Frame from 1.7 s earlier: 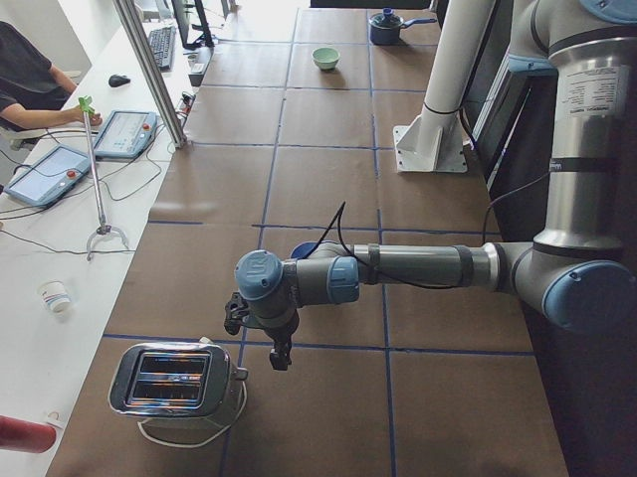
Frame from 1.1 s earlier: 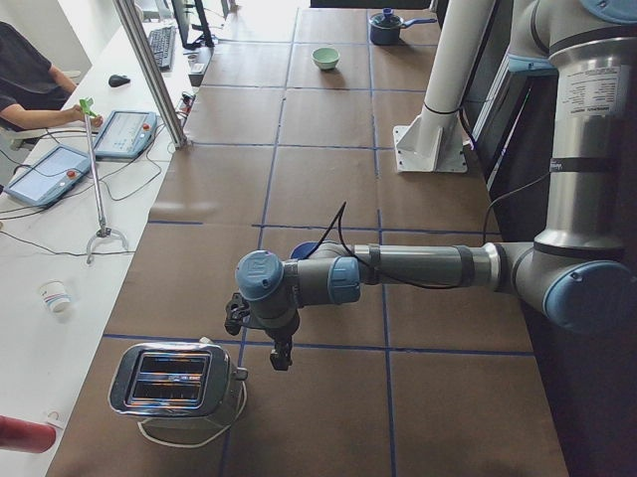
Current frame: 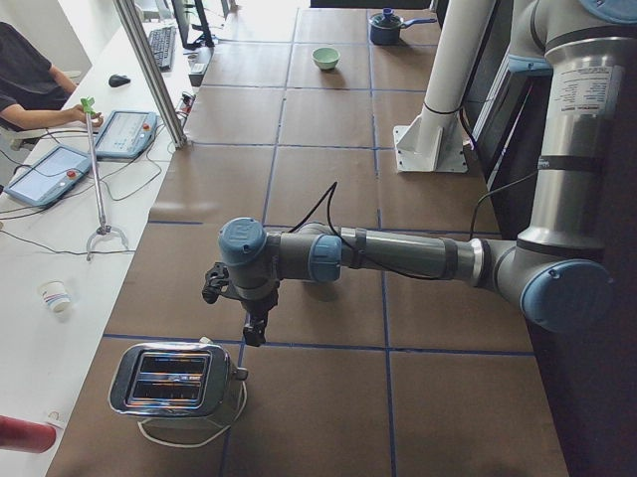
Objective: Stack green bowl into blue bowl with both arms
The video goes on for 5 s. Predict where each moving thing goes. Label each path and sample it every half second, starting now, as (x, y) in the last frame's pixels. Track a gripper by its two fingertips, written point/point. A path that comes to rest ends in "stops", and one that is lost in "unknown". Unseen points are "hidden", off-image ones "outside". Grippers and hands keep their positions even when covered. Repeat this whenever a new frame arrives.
blue bowl: hidden hidden (310, 258) (310, 258) (310, 258) (310, 258) hidden hidden (292, 152) (305, 143) (313, 138)
robot's left gripper: (263, 342)/(275, 307) (279, 315)/(284, 283) (301, 306)/(301, 276) (312, 296)/(311, 268) (318, 293)/(318, 270) (319, 285)/(319, 280) (317, 260)/(317, 259) (295, 200)/(295, 198) (308, 159)/(308, 158) (318, 148)/(318, 147) (321, 150)/(321, 149)

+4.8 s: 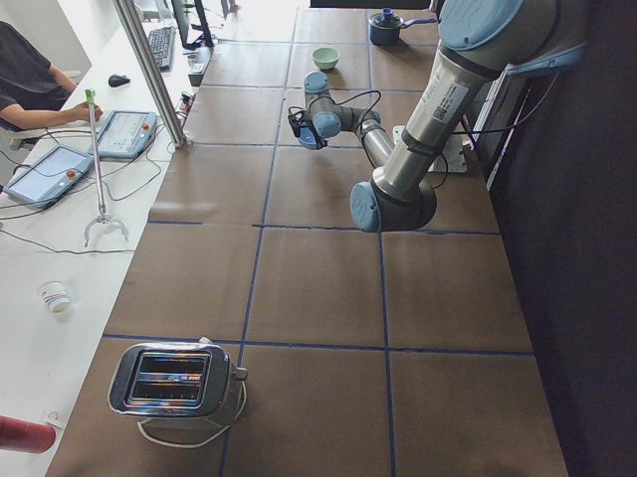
green bowl: (325, 59) (325, 59) (325, 59) (325, 59) (325, 59) (325, 59) (322, 60) (311, 64) (300, 68) (299, 81) (308, 102)
robot's left gripper: (320, 149)/(320, 148) (321, 151)/(318, 144) (305, 140)/(297, 120) (303, 144)/(298, 123) (302, 151)/(298, 130) (301, 150)/(298, 129) (300, 150)/(296, 129) (294, 158)/(291, 136) (294, 179)/(290, 159) (280, 206)/(281, 185) (274, 235)/(279, 214)
robot's right gripper: (309, 1)/outside (309, 3)/outside (310, 16)/(311, 11) (320, 36)/(322, 31) (327, 50)/(329, 44) (329, 56)/(330, 50) (328, 56)/(328, 56) (317, 54)/(317, 53) (302, 59)/(302, 59) (302, 80)/(302, 80) (316, 109)/(316, 109)

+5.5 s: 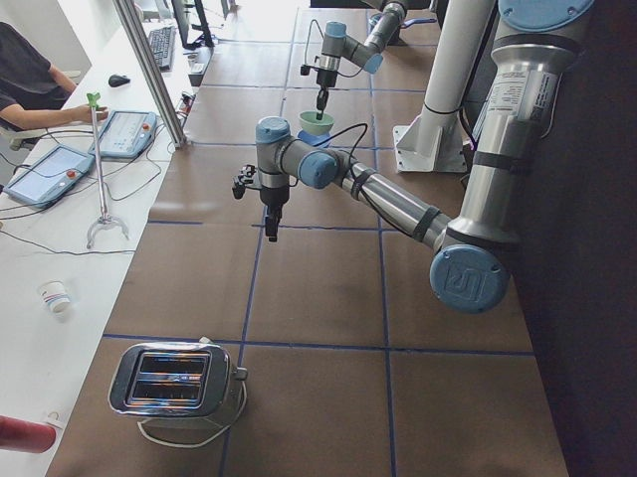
green bowl: (317, 123) (314, 132) stops
robot's left gripper: (274, 241)/(279, 220) (273, 241)/(277, 219) (271, 245)/(276, 223) (270, 262)/(278, 237) (267, 292)/(276, 263) (268, 339)/(277, 305) (291, 361)/(297, 325) stops
robot's right gripper: (319, 120)/(319, 120) (315, 121)/(317, 120) (303, 108)/(308, 105) (293, 73)/(294, 64) (298, 42)/(295, 33) (313, 27)/(309, 19) (314, 22)/(312, 15) (316, 15)/(316, 8) (322, 11)/(322, 5) stops

